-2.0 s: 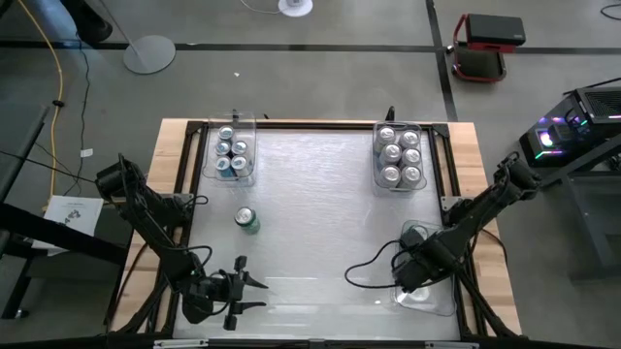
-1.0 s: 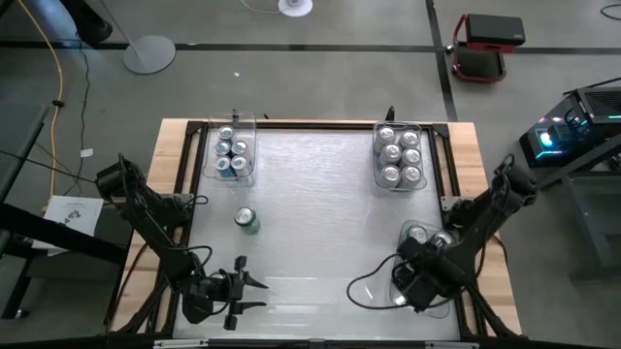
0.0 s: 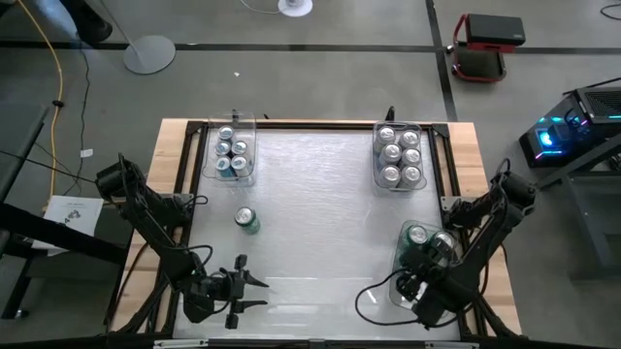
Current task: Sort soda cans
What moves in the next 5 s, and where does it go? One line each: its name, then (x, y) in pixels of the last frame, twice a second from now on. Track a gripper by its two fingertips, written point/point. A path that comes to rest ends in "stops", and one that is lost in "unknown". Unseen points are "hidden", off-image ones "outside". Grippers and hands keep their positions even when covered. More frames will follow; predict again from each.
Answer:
green soda can: hidden hidden hidden (224, 286) hidden hidden hidden hidden (237, 295) hidden hidden
robot's left gripper: (269, 288)/(267, 301) (269, 287)/(268, 301) (271, 285)/(270, 298) (252, 285)/(248, 300) (207, 273)/(204, 290) (205, 279)/(202, 305) (218, 271)/(214, 296) (227, 274)/(223, 299) (232, 271)/(233, 291) (281, 267)/(282, 288) (299, 250)/(302, 270)
robot's right gripper: (401, 268)/(415, 252) (402, 268)/(417, 249) (404, 272)/(421, 252) (321, 302)/(330, 274) (298, 290)/(311, 263) (302, 298)/(314, 270) (302, 298)/(314, 271) (305, 303)/(316, 275) (308, 306)/(320, 277) (324, 314)/(338, 286) (324, 313)/(338, 285)

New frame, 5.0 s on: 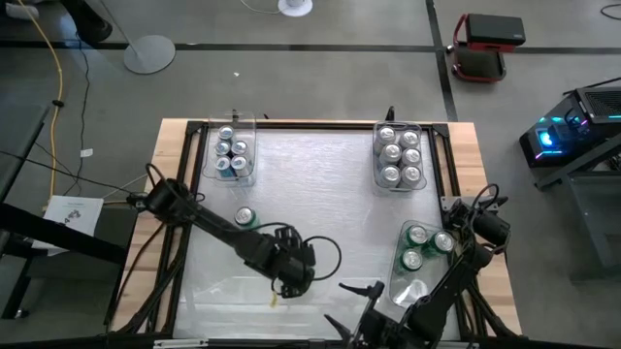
green soda can: hidden hidden (300, 269) (302, 269) (307, 268) (310, 271) (312, 273) (315, 274) (316, 274) (352, 289) (407, 299)
robot's left gripper: (299, 250)/(302, 270) (301, 241)/(301, 264) (264, 236)/(267, 261) (286, 255)/(286, 278) (292, 275)/(287, 299) (287, 278)/(283, 303) (298, 266)/(297, 289) (303, 277)/(301, 301) stops
robot's right gripper: (324, 313)/(338, 285) (317, 305)/(329, 278) (292, 295)/(301, 268) (289, 283)/(297, 257) (292, 281)/(301, 256) (296, 292)/(304, 265) (312, 290)/(322, 263) (307, 284)/(316, 260) (308, 284)/(315, 261) (341, 296)/(346, 274) (411, 299)/(421, 279)

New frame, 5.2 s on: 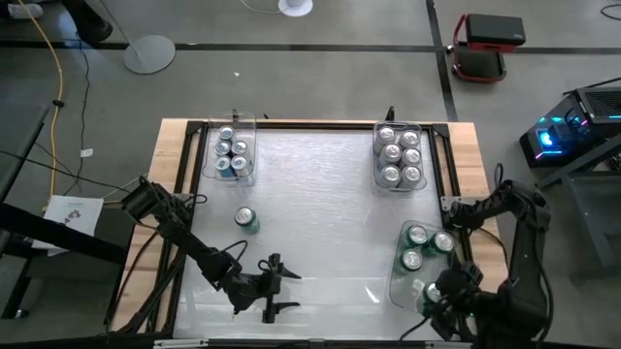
green soda can: (429, 299) (431, 288) (433, 277) (436, 267) stops
robot's left gripper: (301, 279)/(300, 303) (302, 278)/(300, 302) (302, 278)/(300, 302) (301, 278)/(300, 302) (291, 266)/(290, 291) (235, 219)/(243, 238) (231, 220)/(242, 237) (214, 204)/(230, 217) (218, 215)/(232, 231) (218, 208)/(233, 222) (212, 210)/(226, 226)
robot's right gripper: (424, 301)/(436, 283) (424, 277)/(438, 262) (422, 269)/(437, 255) (427, 275)/(446, 256) (392, 283)/(407, 260) (333, 308)/(344, 277) (326, 308)/(338, 279) stops

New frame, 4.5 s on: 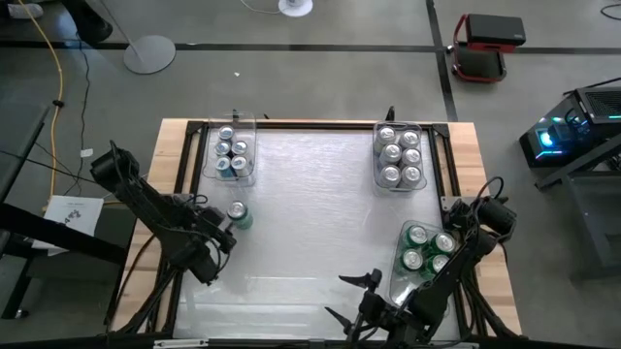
green soda can: (240, 215) (238, 215) (237, 215) (237, 214) hidden (251, 239) hidden hidden hidden (290, 270) (290, 270)
robot's left gripper: (218, 208)/(233, 222) (212, 210)/(226, 226) (221, 204)/(237, 219) (225, 195)/(240, 212) (232, 202)/(242, 220) (252, 230)/(256, 249) (291, 260)/(288, 283) (294, 260)/(291, 284) (294, 259)/(290, 284) (276, 251)/(275, 277) (242, 250)/(249, 275)
robot's right gripper: (325, 306)/(338, 277) (325, 306)/(338, 277) (325, 306)/(338, 277) (325, 306)/(338, 277) (325, 306)/(338, 278) (329, 319)/(340, 288) (330, 322)/(341, 290) (325, 310)/(338, 281) (311, 305)/(323, 278) (305, 299)/(317, 273) (280, 290)/(283, 260)

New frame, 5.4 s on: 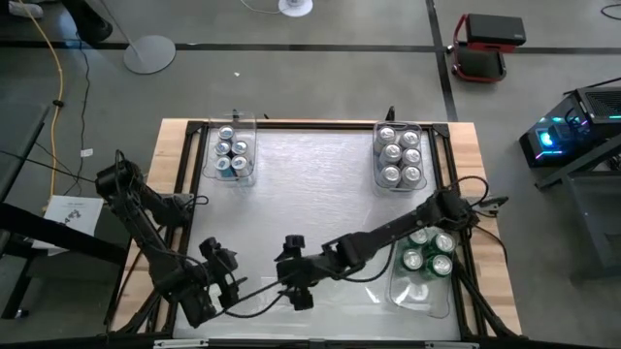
robot's right gripper: (279, 289)/(276, 260) (285, 289)/(282, 261) (285, 288)/(283, 262) (300, 302)/(298, 280) (371, 307)/(377, 283) (401, 299)/(411, 279) (400, 287)/(411, 271) (392, 288)/(404, 270) (390, 293)/(402, 272) (417, 312)/(432, 293) (428, 327)/(445, 310)

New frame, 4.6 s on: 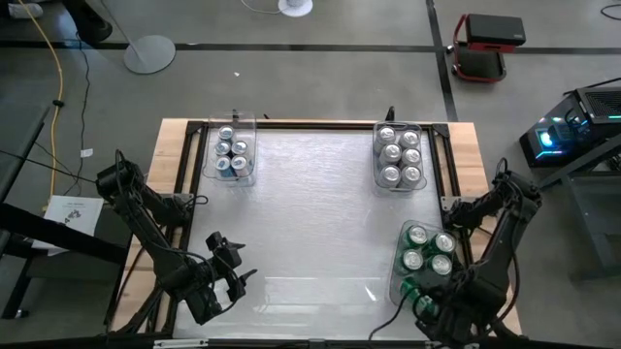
green soda can: (417, 298) (411, 292) (404, 287) (398, 282) (397, 289) stops
robot's right gripper: (425, 318)/(442, 299) (426, 328)/(443, 311) (415, 321)/(430, 302) (402, 311)/(415, 292) (385, 301)/(397, 280) (387, 315)/(397, 294) (411, 302)/(424, 282) (403, 297)/(414, 280) (399, 299)/(407, 284) (400, 297)/(407, 281) (394, 292)/(401, 275)

